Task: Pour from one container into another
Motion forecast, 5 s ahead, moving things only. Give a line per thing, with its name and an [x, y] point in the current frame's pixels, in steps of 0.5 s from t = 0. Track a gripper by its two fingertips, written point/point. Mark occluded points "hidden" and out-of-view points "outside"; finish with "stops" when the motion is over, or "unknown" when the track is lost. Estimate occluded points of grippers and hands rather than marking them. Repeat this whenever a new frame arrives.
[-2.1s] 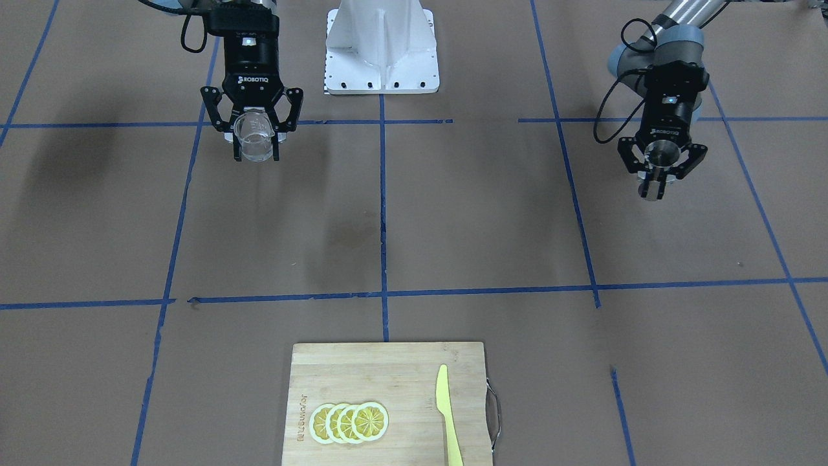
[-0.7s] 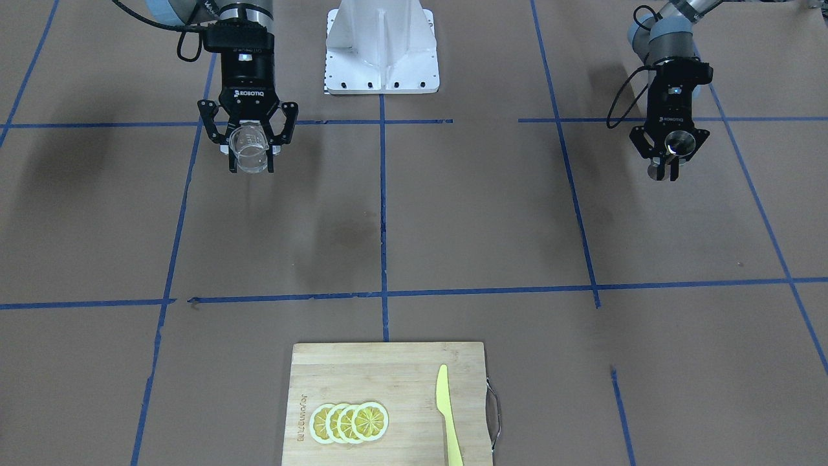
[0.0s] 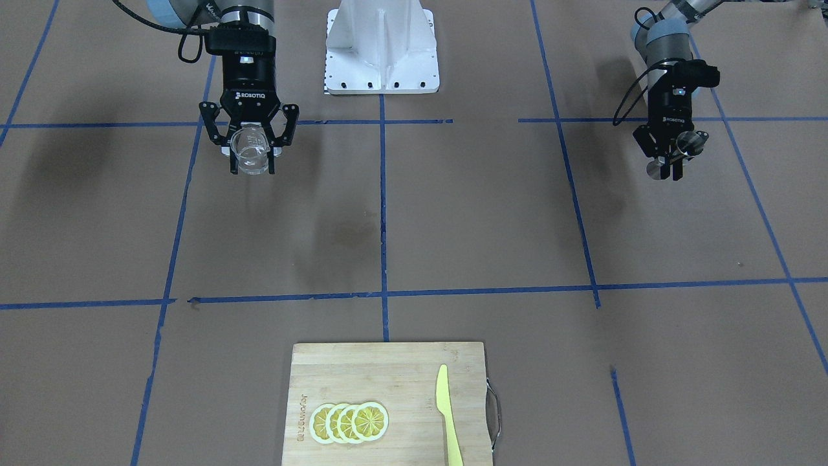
steel double-cone jigger: [674, 155] [660, 161] [650, 165] [647, 166] stops
robot's left gripper: [678, 180]/[668, 179] [661, 186]/[652, 185] [648, 191]/[639, 190] [645, 193]/[636, 191] [645, 193]/[636, 191] [645, 192]/[636, 191] [648, 192]/[632, 189] [654, 192]/[628, 187] [669, 187]/[625, 178] [680, 180]/[637, 170] [666, 167]/[625, 155]

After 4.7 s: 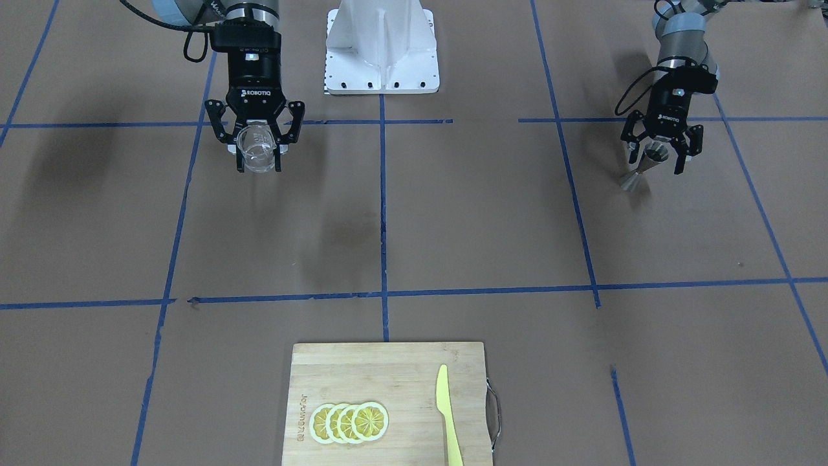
small clear glass cup: [257, 148] [257, 148] [257, 148] [257, 148] [256, 149] [254, 159] [240, 173] [220, 187] [206, 195] [198, 200] [190, 205]
robot's left gripper: [677, 175]/[634, 165] [670, 160]/[629, 148] [720, 149]/[677, 138] [766, 150]/[721, 141] [799, 171]/[749, 165] outside/[788, 232] outside/[826, 269] outside outside stops
robot's right gripper: [277, 169]/[244, 170] [277, 169]/[244, 170] [277, 169]/[244, 170] [276, 170]/[243, 170] [276, 170]/[243, 171] [273, 180]/[241, 180] [264, 193]/[234, 192] [238, 205]/[210, 205] [214, 215]/[188, 215] [207, 221]/[181, 221] [208, 223]/[183, 223]

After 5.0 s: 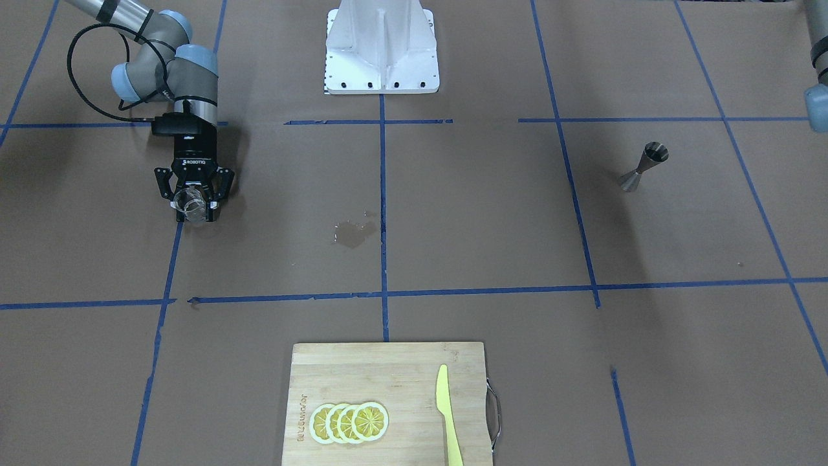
robot's right gripper: [208, 223]/[183, 223] [209, 223]/[183, 223] [218, 217]/[173, 218] [217, 215]/[170, 216] [215, 204]/[169, 207] [209, 178]/[163, 183] [161, 162]/[114, 170] [123, 179]/[73, 186] [61, 214]/[5, 222] outside outside

